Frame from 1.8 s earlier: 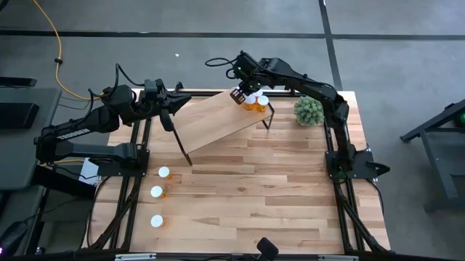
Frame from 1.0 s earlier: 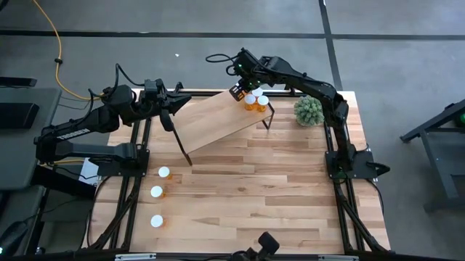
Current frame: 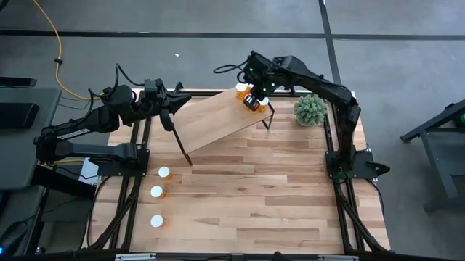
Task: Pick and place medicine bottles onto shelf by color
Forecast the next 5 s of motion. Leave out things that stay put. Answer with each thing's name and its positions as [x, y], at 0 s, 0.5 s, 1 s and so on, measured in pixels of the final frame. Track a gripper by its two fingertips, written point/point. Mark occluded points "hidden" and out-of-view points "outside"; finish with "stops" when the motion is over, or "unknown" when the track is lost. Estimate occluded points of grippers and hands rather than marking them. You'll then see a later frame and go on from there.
robot's left gripper: [191, 95]/[191, 95] [190, 95]/[190, 95] [190, 95]/[190, 95] [190, 95]/[190, 95] [190, 95]/[190, 95] [190, 94]/[190, 94] [190, 94]/[190, 94] [190, 94]/[190, 94] [190, 94]/[190, 94] [188, 100]/[188, 100] [191, 113]/[191, 113]
robot's right gripper: [254, 96]/[254, 96] [250, 98]/[250, 98] [250, 98]/[250, 98] [249, 98]/[249, 98] [247, 98]/[247, 98] [247, 93]/[247, 93] [246, 95]/[246, 95] [246, 95]/[246, 95] [244, 91]/[244, 91] [248, 94]/[248, 94] [255, 118]/[255, 118]

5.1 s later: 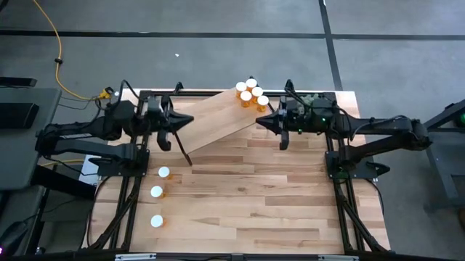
robot's left gripper: [193, 118]/[193, 118] [192, 120]/[192, 122] [166, 143]/[166, 156] [155, 158]/[162, 169] [159, 162]/[168, 173] [161, 165]/[168, 177] [160, 166]/[167, 178] [163, 166]/[169, 178] [163, 168]/[168, 179] [164, 171]/[168, 178] [162, 180]/[165, 189]

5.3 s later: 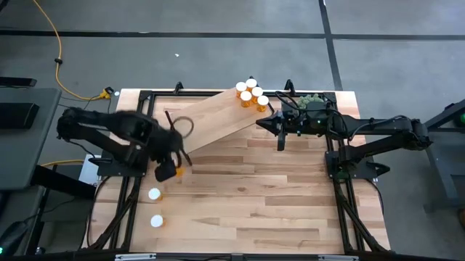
orange bottle with white cap: [176, 170] [208, 130] [235, 115] [245, 112] [247, 111] [248, 111] [250, 111] [251, 111] [251, 109] [254, 105] [256, 106]
robot's left gripper: [171, 161]/[173, 171] [203, 121]/[206, 132] [232, 106]/[234, 117] [240, 105]/[241, 115] [239, 105]/[240, 115] [240, 105]/[242, 116] [245, 105]/[247, 115] [247, 104]/[249, 115] [249, 102]/[252, 113] [255, 98]/[259, 107] [259, 102]/[263, 111]
robot's right gripper: [256, 122]/[256, 122] [256, 118]/[256, 118] [258, 114]/[258, 114] [258, 114]/[258, 114] [259, 109]/[259, 109] [252, 113]/[252, 113] [254, 108]/[254, 108] [253, 110]/[253, 110] [255, 106]/[255, 106] [271, 98]/[271, 98] [276, 96]/[276, 96]

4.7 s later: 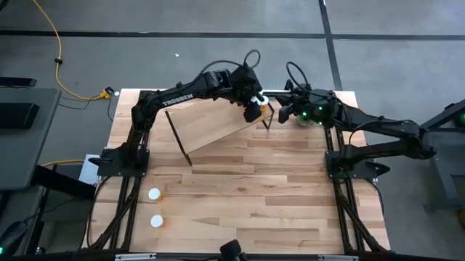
robot's left gripper: [256, 99]/[260, 108] [257, 100]/[261, 110] [254, 101]/[258, 110] [253, 100]/[257, 109] [252, 99]/[257, 108] [252, 99]/[258, 108] [253, 100]/[259, 110] [255, 96]/[261, 107] [241, 116]/[244, 129] [199, 135]/[199, 148] [193, 135]/[192, 149]
robot's right gripper: [275, 97]/[275, 97] [276, 96]/[276, 96] [276, 97]/[276, 97] [275, 97]/[275, 97] [275, 97]/[275, 97] [275, 98]/[275, 98] [274, 98]/[274, 98] [274, 99]/[274, 99] [268, 107]/[268, 107] [264, 113]/[264, 113] [264, 113]/[264, 113]

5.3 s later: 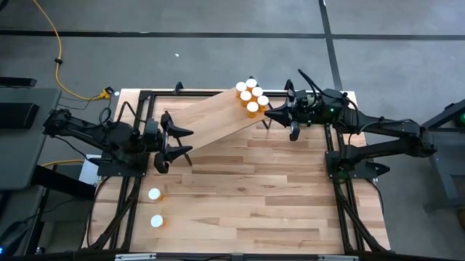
robot's left gripper: [193, 133]/[192, 147] [177, 144]/[182, 154] [156, 175]/[160, 187] [155, 184]/[156, 200] [155, 185]/[155, 201] [155, 183]/[154, 199] [155, 173]/[156, 189] [153, 175]/[155, 190] stops

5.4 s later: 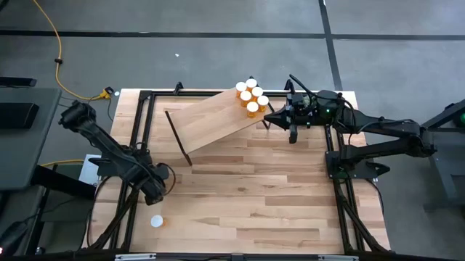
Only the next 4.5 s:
orange bottle with white cap: hidden hidden [186, 150] [209, 111] [219, 105] [230, 99] [235, 96] stops
robot's left gripper: [154, 179]/[156, 188] [161, 182]/[163, 192] [181, 147]/[183, 158] [211, 94]/[215, 104] [227, 94]/[230, 104] [226, 92]/[230, 101] [226, 93]/[230, 102] [225, 91]/[229, 100] stops

